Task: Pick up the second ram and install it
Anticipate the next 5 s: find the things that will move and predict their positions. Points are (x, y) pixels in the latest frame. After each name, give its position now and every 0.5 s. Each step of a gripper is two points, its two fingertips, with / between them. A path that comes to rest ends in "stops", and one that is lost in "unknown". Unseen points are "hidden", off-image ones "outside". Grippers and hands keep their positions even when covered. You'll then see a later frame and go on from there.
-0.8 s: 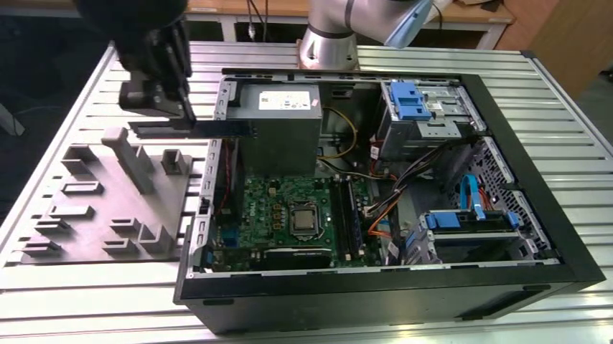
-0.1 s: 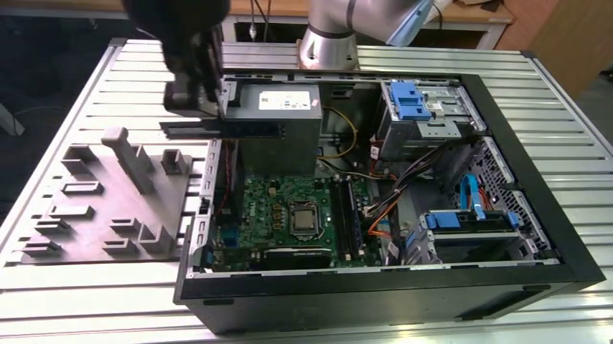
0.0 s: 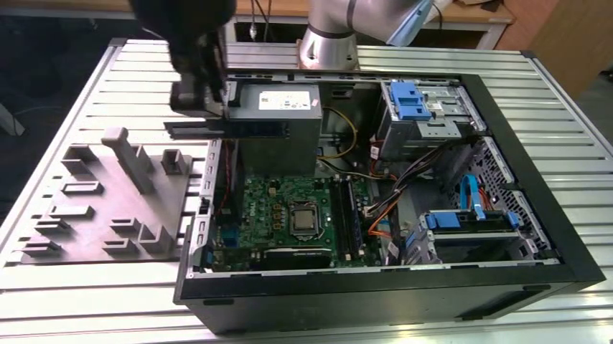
RAM stick: (226, 129) (247, 129) (266, 129) (285, 130) (307, 131) (318, 131) (322, 132) (321, 137) (319, 142) (318, 147) (318, 152)
gripper: (219, 137)/(219, 138) (240, 137)/(240, 138) (259, 137)/(259, 138) (280, 137)/(280, 138) (300, 137)/(300, 138) (316, 137)/(316, 138) (317, 137)/(317, 138) (317, 141)/(317, 142) (316, 146)/(316, 147) (316, 151)/(316, 152) (315, 156)/(315, 157)

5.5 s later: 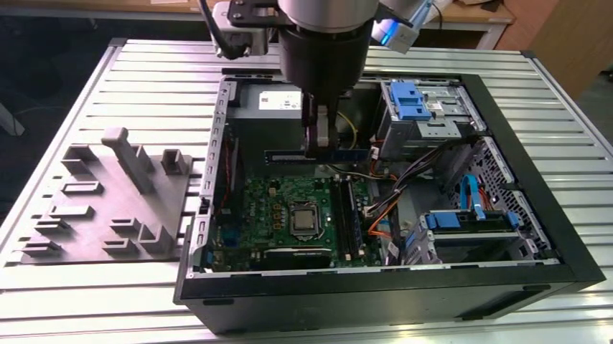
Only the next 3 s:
RAM stick: (317, 157) (316, 162) (315, 165) stops
gripper: (315, 160)/(315, 161) (314, 165)/(314, 166) (313, 169)/(313, 170) stops

